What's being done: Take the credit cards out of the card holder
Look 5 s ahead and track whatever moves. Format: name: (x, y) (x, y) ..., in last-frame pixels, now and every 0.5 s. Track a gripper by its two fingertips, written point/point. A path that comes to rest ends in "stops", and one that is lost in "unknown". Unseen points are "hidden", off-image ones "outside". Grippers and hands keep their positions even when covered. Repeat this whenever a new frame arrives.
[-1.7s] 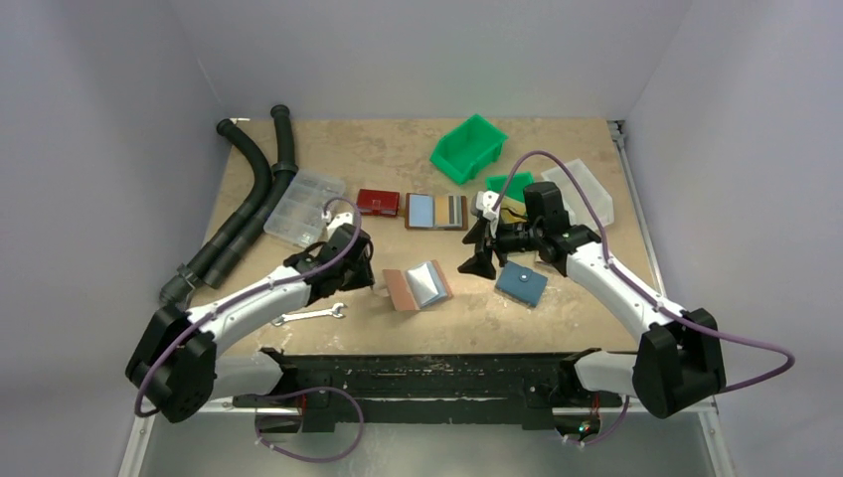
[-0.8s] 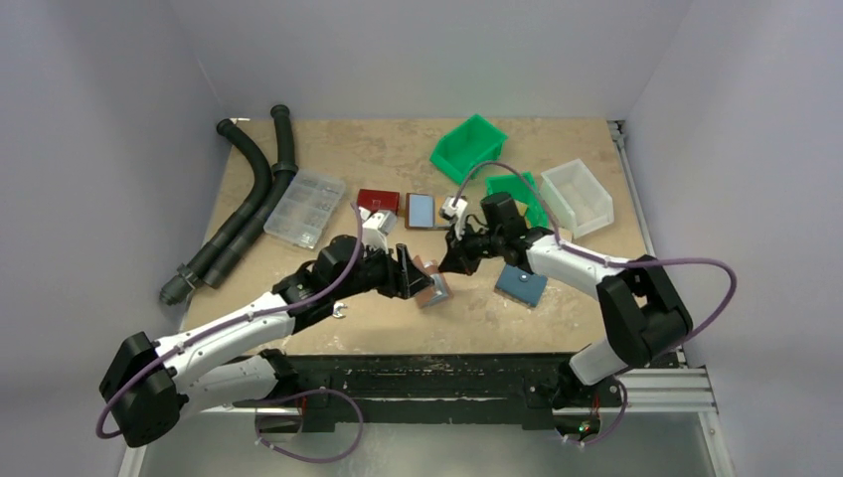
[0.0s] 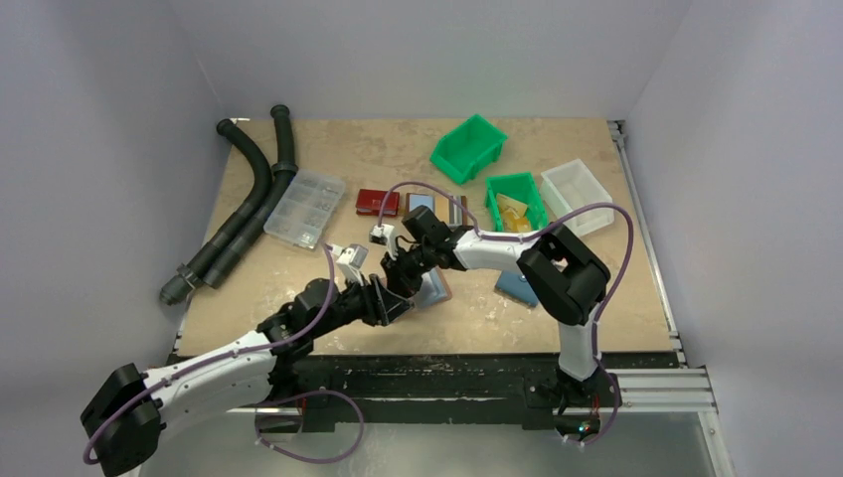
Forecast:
left gripper: (411, 303)/(404, 310) (400, 304)/(395, 311) (400, 299)/(396, 307) (408, 297)/(404, 306) (420, 294)/(416, 303) (423, 295)/(419, 304) (424, 285)/(422, 301) (410, 285)/(408, 298) (398, 290)/(397, 297) stops
right gripper: (400, 294)/(394, 289) (410, 283)/(405, 279) (433, 256)/(428, 254) (444, 268)/(438, 265) (441, 277)/(436, 275) (434, 283)/(429, 282) (433, 283)/(427, 282) (431, 283)/(425, 282) (429, 284)/(425, 283) (428, 281)/(423, 279) (427, 278)/(422, 276)

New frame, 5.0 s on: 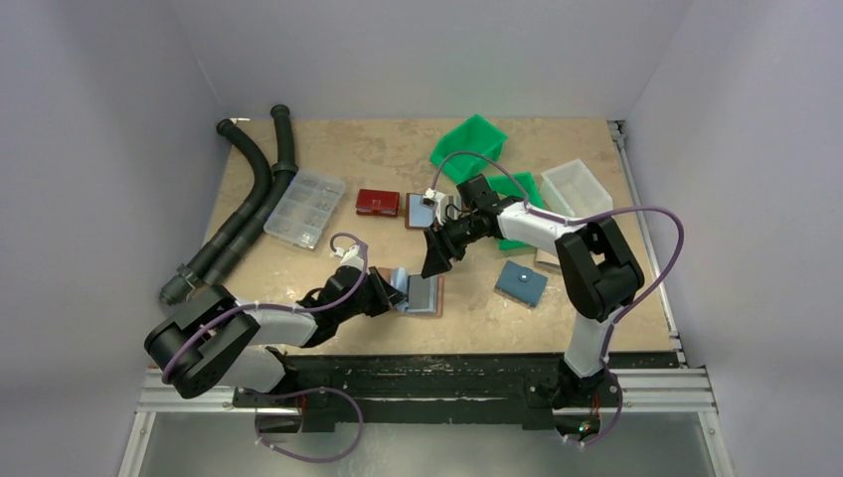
left gripper: (403, 294)/(400, 299) (403, 294)/(400, 299) (403, 294)/(400, 299) (404, 294)/(401, 299) (405, 294)/(402, 299) (410, 290)/(407, 296) (417, 283)/(413, 290) (424, 277)/(420, 283) (431, 270)/(426, 277) (436, 265)/(430, 273) (435, 264)/(430, 272)

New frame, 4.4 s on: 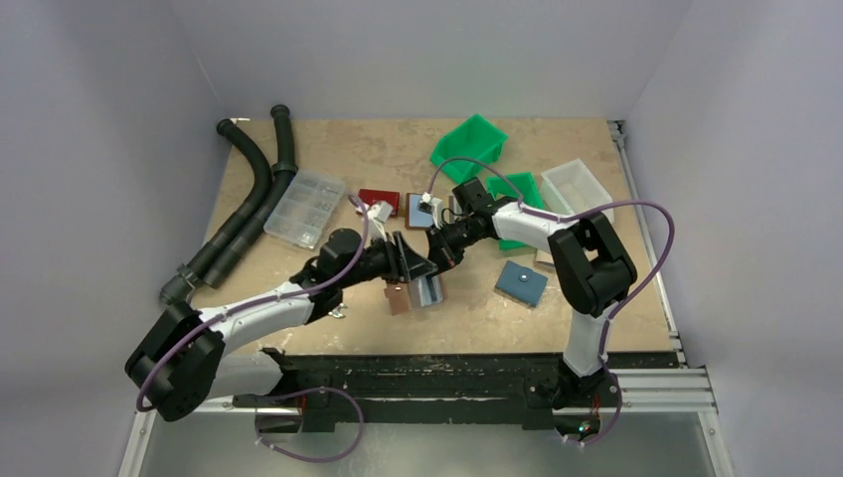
brown card holder: (415, 291) (416, 287) (417, 284) (419, 280) (420, 276) (421, 272) (422, 269) (423, 265) stops
right gripper: (435, 274)/(429, 269) (436, 272)/(431, 267) (437, 270)/(432, 265) (438, 269)/(433, 264) (439, 267)/(435, 262) (441, 265)/(436, 261) stops

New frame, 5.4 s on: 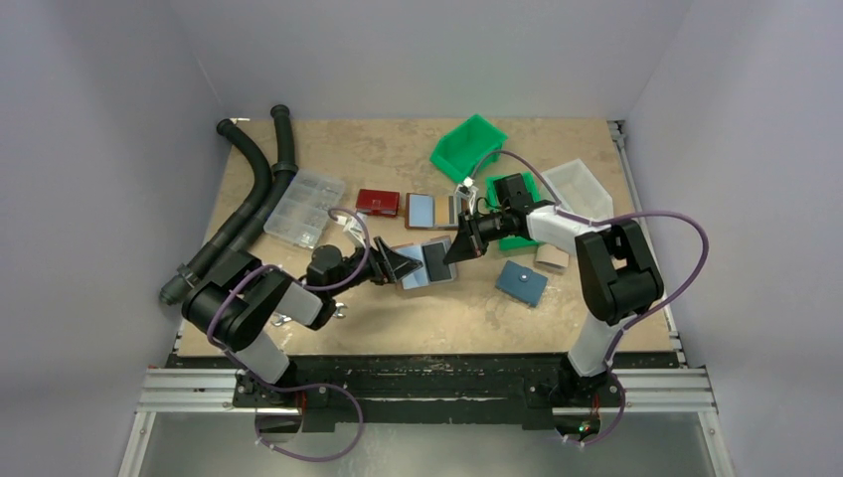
brown card holder: (423, 264) (423, 263) (423, 262) (421, 264) (418, 267) (418, 268) (418, 268) (417, 268) (418, 260) (420, 240) (429, 222)
left gripper: (423, 264)/(416, 270) (423, 267)/(416, 273) (423, 270)/(416, 277) (424, 267)/(417, 275) (426, 260)/(418, 270) (427, 258)/(420, 268) (429, 258)/(421, 268) (431, 257)/(423, 266) (437, 247)/(428, 256) (436, 213)/(427, 223) (431, 187)/(421, 198)
right gripper: (447, 264)/(443, 260) (445, 264)/(441, 261) (444, 265)/(440, 262) (444, 266)/(440, 263) (443, 267)/(439, 264) (443, 268)/(439, 265) (443, 268)/(439, 265) (443, 267)/(439, 264) (444, 260)/(441, 256) (447, 237)/(442, 233) (450, 220)/(444, 215)

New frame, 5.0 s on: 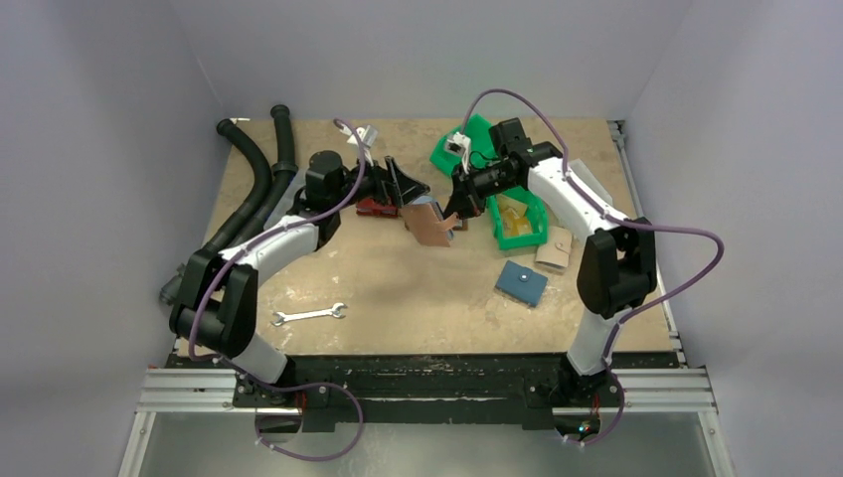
brown card holder: (429, 221) (414, 232) (399, 242) (427, 226) (421, 247) (417, 263) (421, 264) stops
left gripper: (431, 187)/(421, 198) (436, 201)/(426, 213) (441, 216)/(431, 228) (435, 212)/(424, 224) (423, 209)/(415, 222) (415, 212)/(409, 224) (424, 232)/(416, 242) (428, 240)/(419, 250) (430, 246)/(421, 255) stops
right gripper: (450, 220)/(444, 215) (442, 227)/(436, 221) (434, 233)/(428, 227) (451, 226)/(445, 219) (435, 243)/(429, 238) (424, 257)/(419, 253) (431, 255)/(426, 252) (434, 253)/(429, 250) (437, 251)/(432, 247) stops

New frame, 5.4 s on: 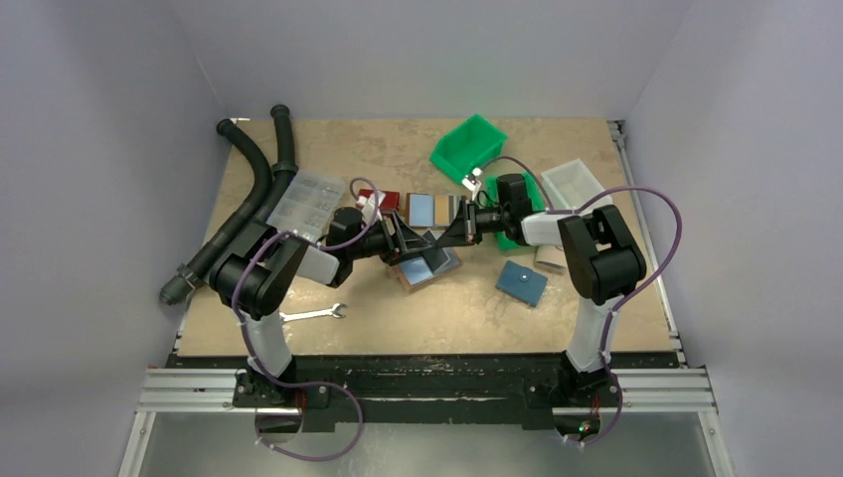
left gripper: (435, 245)/(425, 254) (427, 244)/(419, 253) stops

